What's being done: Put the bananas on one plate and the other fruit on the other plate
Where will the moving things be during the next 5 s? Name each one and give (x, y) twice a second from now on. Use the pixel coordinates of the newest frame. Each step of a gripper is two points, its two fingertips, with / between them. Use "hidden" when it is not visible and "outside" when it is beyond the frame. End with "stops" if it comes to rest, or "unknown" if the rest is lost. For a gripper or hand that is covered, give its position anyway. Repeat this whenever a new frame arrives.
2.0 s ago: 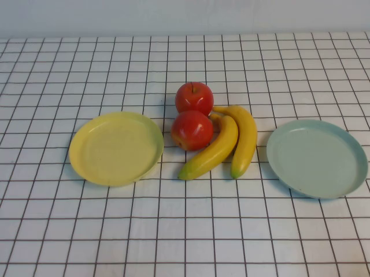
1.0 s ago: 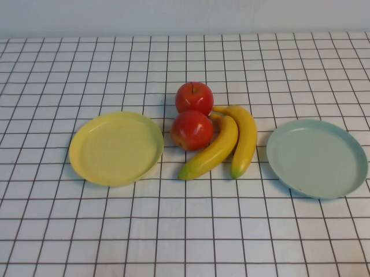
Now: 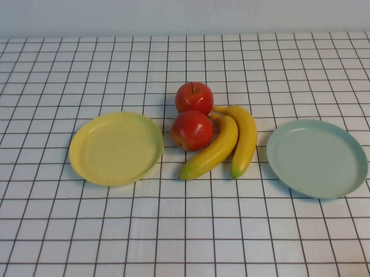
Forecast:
red apple: (192, 130) (192, 130) (192, 130) (192, 130) (192, 130) (204, 128) (195, 126) (153, 129) (111, 133) (94, 140) (86, 150)
robot's left gripper: outside outside (3, 132)/(13, 133) (129, 106)/(168, 116) (182, 113)/(215, 127) (188, 122)/(218, 136) (190, 106)/(216, 119) (124, 108)/(156, 119) (93, 136)/(124, 142) (74, 139)/(109, 144) (75, 86)/(114, 94)

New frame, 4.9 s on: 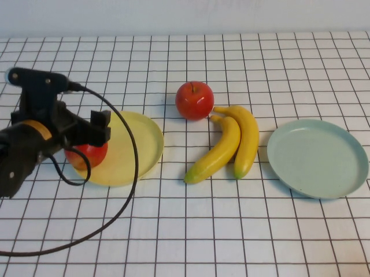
red apple: (195, 100) (195, 100) (195, 100) (192, 99) (191, 100) (192, 99) (193, 100) (189, 96) (184, 91) (179, 87) (141, 123)
robot's left gripper: (71, 111)/(108, 117) (144, 62)/(179, 72) (193, 78)/(223, 88) (191, 82)/(221, 92) (190, 85)/(209, 91) (185, 62)/(203, 69) (179, 76)/(210, 86) (183, 92)/(212, 103) (184, 91)/(212, 103) (176, 82)/(202, 93) (123, 113)/(151, 124)

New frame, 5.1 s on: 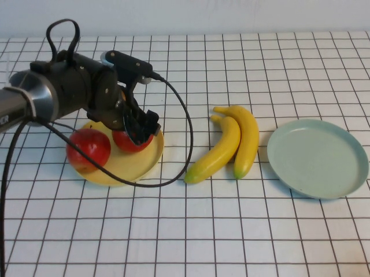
robot's left gripper: (122, 120)/(151, 132) (119, 97)/(153, 109) (92, 78)/(126, 91) (58, 134)/(58, 135) outside outside outside stops

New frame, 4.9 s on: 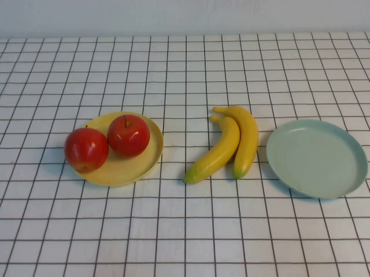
yellow banana: (217, 152) (217, 152) (217, 152) (217, 152) (217, 152) (217, 152) (217, 152) (217, 152) (217, 152) (216, 151) (210, 152)
robot's right gripper: outside outside outside outside outside outside outside (346, 167)/(348, 167) (273, 142)/(278, 141) (242, 142)/(267, 135) (229, 151)/(256, 147)

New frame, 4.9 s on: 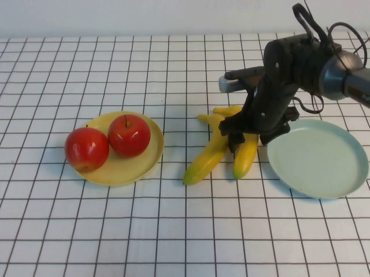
yellow banana: (210, 150) (208, 161) (207, 163) (207, 163) (207, 163) (207, 163) (206, 163) (245, 142) (283, 125) (293, 139) (304, 153)
yellow banana: (243, 138) (235, 137) (282, 118) (333, 130) (345, 140) (347, 147) stops
robot's right gripper: (231, 150)/(258, 144) (229, 150)/(246, 148) (266, 117)/(284, 115) (341, 147)/(361, 149) (327, 153)/(357, 155) (225, 130)/(254, 126) (197, 177)/(224, 171) (207, 160)/(225, 156) (291, 152)/(311, 149) (301, 167)/(326, 165) (305, 140)/(307, 140)

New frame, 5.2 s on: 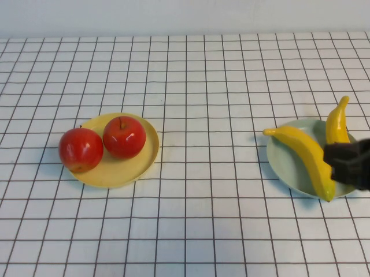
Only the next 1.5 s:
robot's right gripper: (327, 156)/(327, 156) outside outside outside

